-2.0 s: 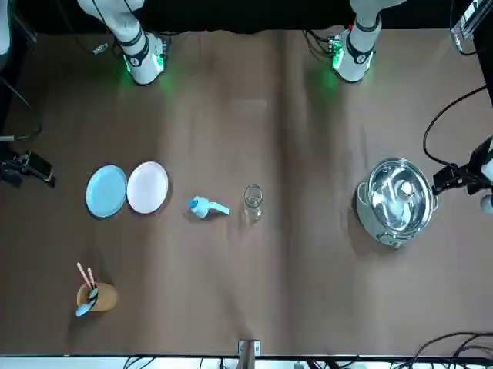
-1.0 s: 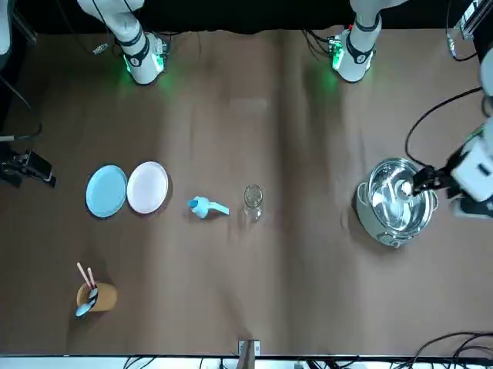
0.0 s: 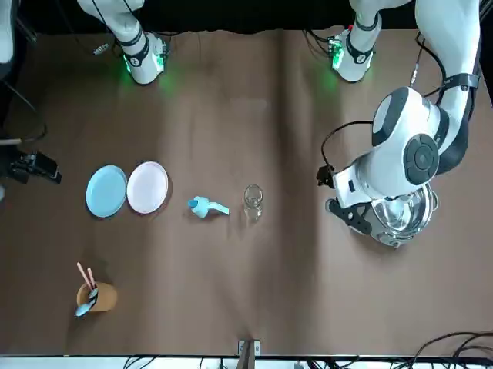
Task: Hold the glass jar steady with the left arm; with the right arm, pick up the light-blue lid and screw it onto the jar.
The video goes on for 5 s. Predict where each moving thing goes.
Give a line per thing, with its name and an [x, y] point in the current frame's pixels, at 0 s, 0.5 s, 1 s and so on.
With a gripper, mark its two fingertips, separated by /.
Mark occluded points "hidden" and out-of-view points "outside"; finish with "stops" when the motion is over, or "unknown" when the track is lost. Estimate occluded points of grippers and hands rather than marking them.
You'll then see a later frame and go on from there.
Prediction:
left gripper: [60, 176]/[59, 183] [88, 184]/[87, 190] [113, 188]/[112, 194] [133, 196]/[132, 200] [149, 204]/[148, 208] [165, 205]/[164, 208] [180, 208]/[180, 211] [190, 206]/[190, 209] [195, 205]/[195, 209] [200, 205]/[199, 209] [205, 205]/[203, 210]
right gripper: [317, 178]/[319, 185] [315, 194]/[322, 213] [307, 202]/[314, 234] [294, 198]/[292, 232] [287, 189]/[275, 223] [278, 192]/[270, 222] [273, 194]/[267, 224] [270, 192]/[264, 221] [266, 188]/[260, 216] [261, 186]/[255, 214] [255, 190]/[251, 215]

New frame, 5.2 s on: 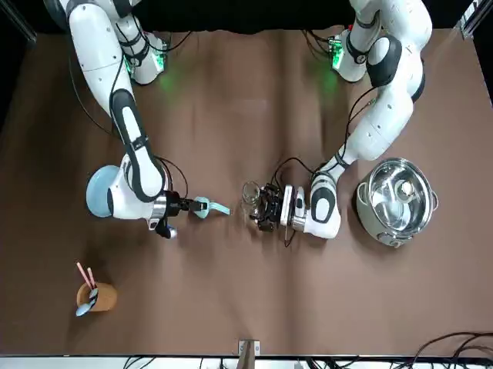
light-blue lid with handle: [206, 207] [208, 210] [204, 218] [189, 222] [176, 216] [175, 208] [189, 206] [205, 208] [224, 204] [240, 202] [248, 199]
left gripper: [207, 205]/[205, 210] [206, 207]/[205, 210] [202, 214]/[201, 219] [186, 217]/[186, 222] [174, 211]/[174, 216] [176, 202]/[175, 208] [192, 201]/[189, 206] [210, 205]/[206, 210] [230, 197]/[225, 202] [248, 190]/[242, 197] [256, 186]/[250, 194]
right gripper: [253, 192]/[250, 217] [253, 192]/[248, 217] [250, 194]/[246, 218] [248, 194]/[244, 217] [246, 196]/[243, 217] stops

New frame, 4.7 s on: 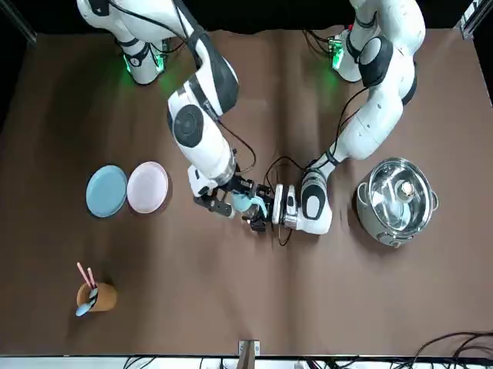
light-blue lid with handle: [246, 201] [249, 198] [250, 195] [250, 193] [250, 191] [249, 192] [249, 192] [249, 190] stops
left gripper: [253, 188]/[248, 196] [257, 185]/[251, 194] [258, 183]/[252, 192] [258, 180]/[252, 190] [257, 178]/[252, 189] [257, 180]/[251, 190] [257, 180]/[251, 191] [255, 178]/[251, 190] [253, 176]/[251, 189] stops

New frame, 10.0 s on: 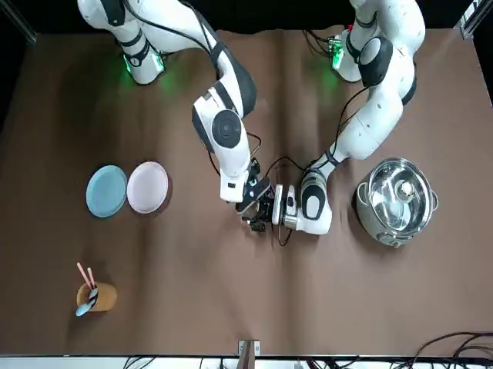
light-blue lid with handle: [251, 188] [251, 188] [252, 188] [252, 188] [252, 189] [252, 190] [251, 192] [250, 194] [248, 196] stops
left gripper: [250, 175]/[254, 189] [250, 175]/[254, 189] [250, 176]/[255, 189] [250, 176]/[255, 190] [251, 177]/[255, 191] [254, 179]/[254, 193] [257, 184]/[250, 196] [257, 189]/[247, 198] [257, 194]/[244, 200] [256, 199]/[242, 202] [255, 204]/[240, 204]

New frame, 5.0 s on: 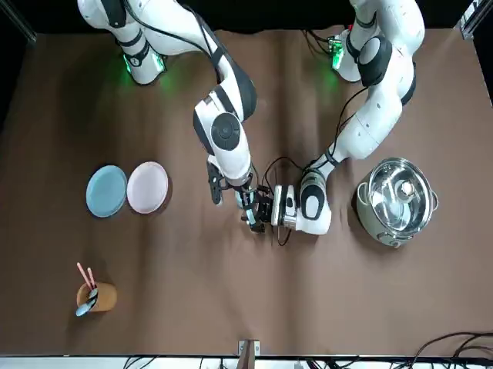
light-blue lid with handle: [246, 198] [246, 198] [246, 198] [246, 196] [246, 194] [249, 199] [251, 206] [253, 211] stops
clear glass jar: [246, 203] [246, 203] [246, 204] [247, 203] [247, 202] [249, 206] [251, 213] [252, 217] stops
left gripper: [255, 204]/[240, 204] [242, 219]/[233, 218] [230, 234]/[226, 232] [188, 244]/[181, 248] [146, 255]/[136, 263] [108, 240]/[101, 248] [86, 224]/[81, 231] [61, 202]/[58, 210] [48, 159]/[44, 167] [55, 159]/[52, 166] [55, 154]/[52, 161]
right gripper: [243, 197]/[241, 218] [243, 197]/[241, 218] [243, 197]/[241, 218] [244, 197]/[241, 219] [245, 198]/[242, 219] [245, 199]/[242, 220] [249, 206]/[247, 227] [252, 211]/[252, 234] [267, 218]/[267, 246] [284, 226]/[285, 256] [286, 220]/[288, 254]

